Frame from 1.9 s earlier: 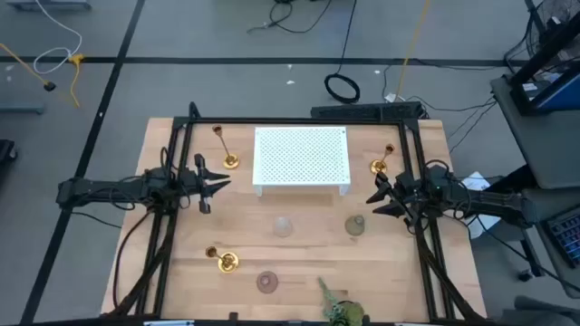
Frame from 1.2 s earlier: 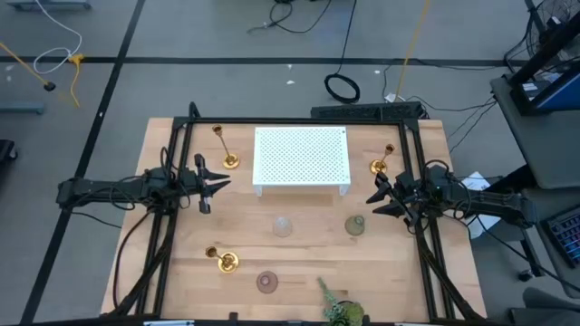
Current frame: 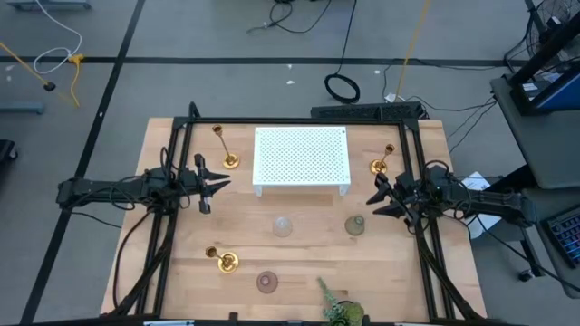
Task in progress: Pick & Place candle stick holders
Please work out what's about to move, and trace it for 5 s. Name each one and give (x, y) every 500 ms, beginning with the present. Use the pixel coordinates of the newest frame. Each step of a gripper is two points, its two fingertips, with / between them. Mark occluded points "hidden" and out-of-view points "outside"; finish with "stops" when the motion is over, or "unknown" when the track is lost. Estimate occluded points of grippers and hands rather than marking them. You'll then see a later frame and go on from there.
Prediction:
robot's left gripper: (230, 177)/(231, 182) (230, 177)/(231, 182) (230, 177)/(231, 182) (230, 177)/(231, 182) (230, 177)/(231, 182) (230, 177)/(231, 182) (230, 177)/(231, 181) (228, 172)/(229, 177) (222, 155)/(227, 162) (214, 142)/(224, 149) (216, 137)/(227, 143)
robot's right gripper: (372, 213)/(366, 206) (372, 214)/(366, 207) (372, 214)/(366, 207) (372, 214)/(366, 207) (372, 214)/(366, 207) (372, 214)/(366, 206) (368, 207)/(364, 199) (366, 202)/(363, 193) (361, 183)/(362, 174) (359, 179)/(361, 170) (359, 175)/(361, 165)

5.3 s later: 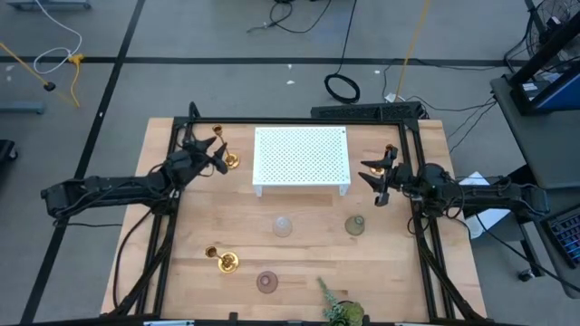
gold candlestick holder: (226, 148) (223, 144) (226, 141) (232, 133) (237, 125) (254, 120) (265, 119) stops
robot's left gripper: (218, 137)/(227, 143) (225, 140)/(225, 140) (227, 136)/(228, 137) (233, 127)/(233, 128) (236, 119)/(237, 120) (260, 114)/(261, 115) (267, 116)/(267, 117) (265, 117)/(268, 120) (261, 118)/(267, 126) (246, 141)/(251, 151) (237, 182)/(236, 193)
robot's right gripper: (358, 175)/(360, 166) (357, 175)/(359, 166) (357, 175)/(359, 166) (357, 175)/(359, 166) (357, 175)/(359, 166) (357, 175)/(359, 166) (357, 176)/(359, 167) (357, 176)/(359, 167) (357, 176)/(358, 168) (356, 181)/(357, 173) (356, 189)/(356, 180)

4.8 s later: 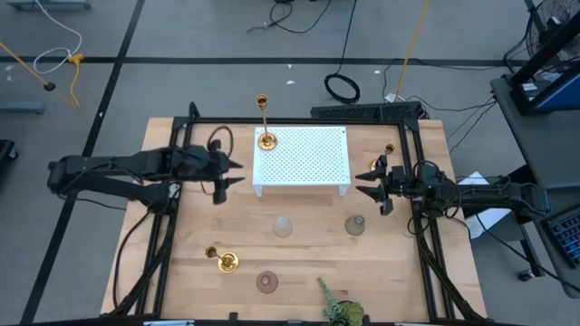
gold candlestick holder: (222, 259) (222, 259) (222, 259) (222, 259) (222, 259) (236, 236) (249, 212) (270, 187) (297, 156) (303, 141) (301, 132)
robot's left gripper: (242, 168)/(244, 179) (229, 215)/(223, 225) (223, 241)/(215, 250) (224, 252)/(215, 261) (222, 257)/(218, 261) (233, 248)/(233, 249) (247, 218)/(246, 219) (269, 180)/(269, 181) (297, 144)/(298, 145) (300, 128)/(301, 129) (299, 121)/(300, 122)

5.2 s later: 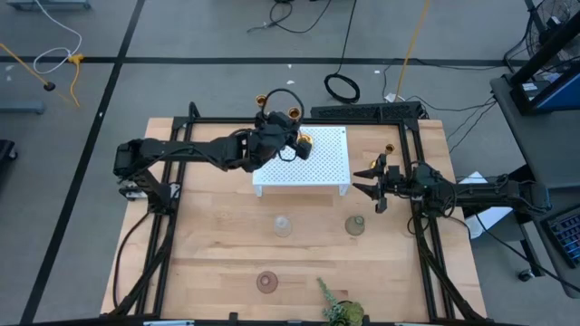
robot's left gripper: (299, 120)/(299, 120) (297, 117)/(298, 118) (295, 116)/(300, 119) (296, 113)/(301, 116) (298, 114)/(302, 117) (293, 115)/(298, 118) (294, 107)/(299, 110) (267, 127)/(271, 133) (252, 150)/(255, 156) (253, 161)/(256, 167) (253, 161)/(256, 167)
robot's right gripper: (354, 185)/(354, 177) (353, 186)/(354, 177) (353, 185)/(354, 177) (353, 186)/(354, 177) (353, 186)/(354, 177) (353, 186)/(354, 177) (353, 186)/(354, 177) (351, 183)/(353, 174) (355, 180)/(358, 172) (365, 179)/(369, 173) (378, 170)/(385, 166)

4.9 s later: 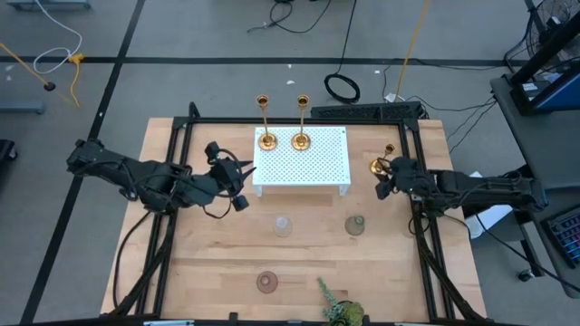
gold candlestick holder: (382, 159) (382, 159) (379, 157) (374, 153) (371, 152) (375, 163) (377, 170) (376, 172) (375, 173) (375, 174) (379, 170)
robot's right gripper: (376, 172)/(383, 167) (383, 161)/(390, 158) (379, 155)/(386, 152) (382, 154)/(383, 154) (378, 143)/(378, 143) (371, 148)/(373, 147) (367, 161)/(374, 155) (373, 173)/(379, 167) (372, 172)/(378, 166) (373, 171)/(377, 168) (377, 166)/(378, 166)

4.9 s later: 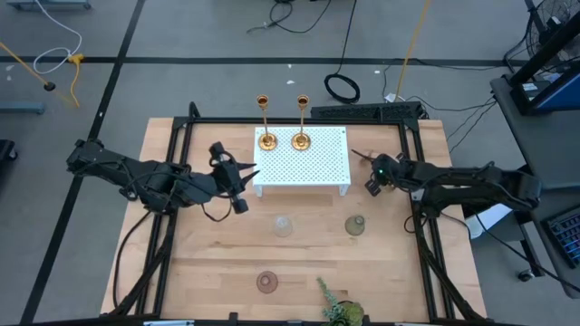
gold candlestick holder: (378, 172) (378, 160) (371, 158) (359, 176) (344, 203) (333, 226) (332, 232) (331, 231) (330, 228) stops
robot's left gripper: (257, 164)/(260, 170) (258, 166)/(260, 171) (257, 166)/(260, 172) (269, 186)/(269, 192) (301, 203)/(301, 208) (319, 230)/(318, 235) (321, 226)/(320, 231) (326, 225)/(325, 231) (317, 220)/(316, 225) (322, 222)/(320, 227) (327, 218)/(325, 223)
robot's right gripper: (377, 168)/(377, 168) (379, 156)/(379, 155) (369, 148)/(369, 148) (350, 174)/(351, 173) (332, 203)/(333, 202) (327, 229)/(327, 229) (324, 236)/(324, 236) (322, 232)/(322, 232) stops

